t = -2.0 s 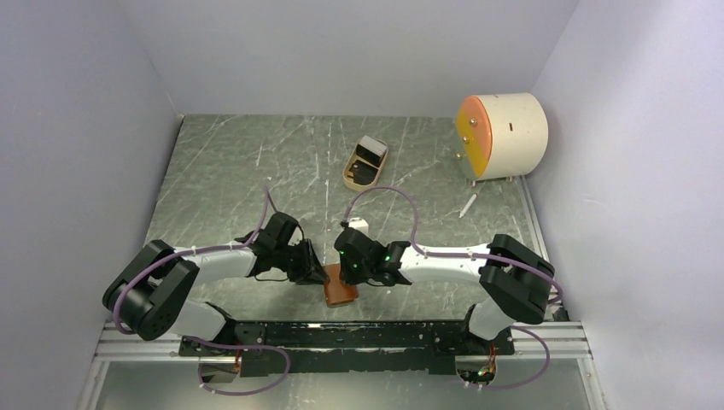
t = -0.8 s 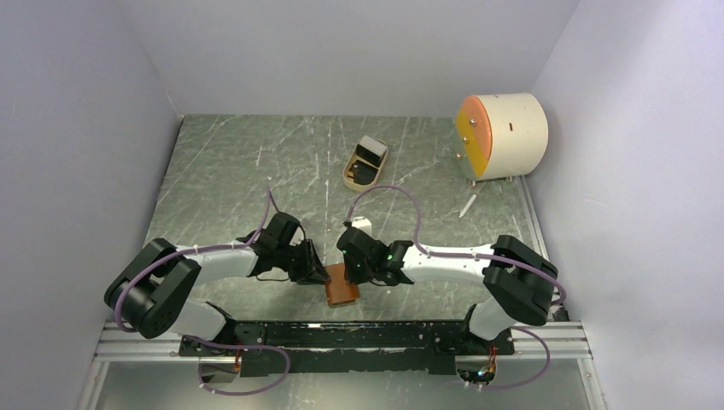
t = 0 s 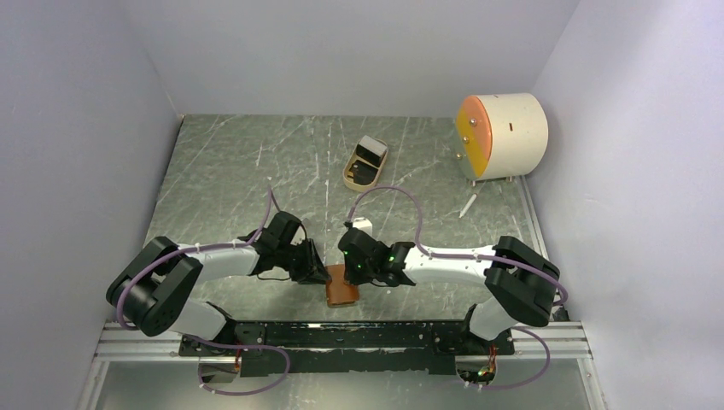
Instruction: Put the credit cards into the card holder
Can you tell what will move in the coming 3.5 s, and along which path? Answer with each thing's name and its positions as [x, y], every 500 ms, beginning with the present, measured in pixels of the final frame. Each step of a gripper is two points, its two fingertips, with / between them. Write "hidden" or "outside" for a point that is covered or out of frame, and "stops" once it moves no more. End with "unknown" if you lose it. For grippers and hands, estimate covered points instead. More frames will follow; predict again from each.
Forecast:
robot's left gripper: [326, 281]/[331, 279] [325, 278]/[329, 276] [332, 275]/[333, 274] [337, 274]/[338, 273] [336, 274]/[338, 273] [333, 274]/[335, 272] [289, 187]/[316, 180] [262, 214]/[289, 209]
robot's right gripper: [345, 277]/[348, 277] [345, 279]/[348, 279] [346, 281]/[348, 280] [346, 282]/[349, 282] [346, 280]/[348, 280] [345, 278]/[350, 277] [352, 205]/[387, 203] [376, 201]/[411, 201]

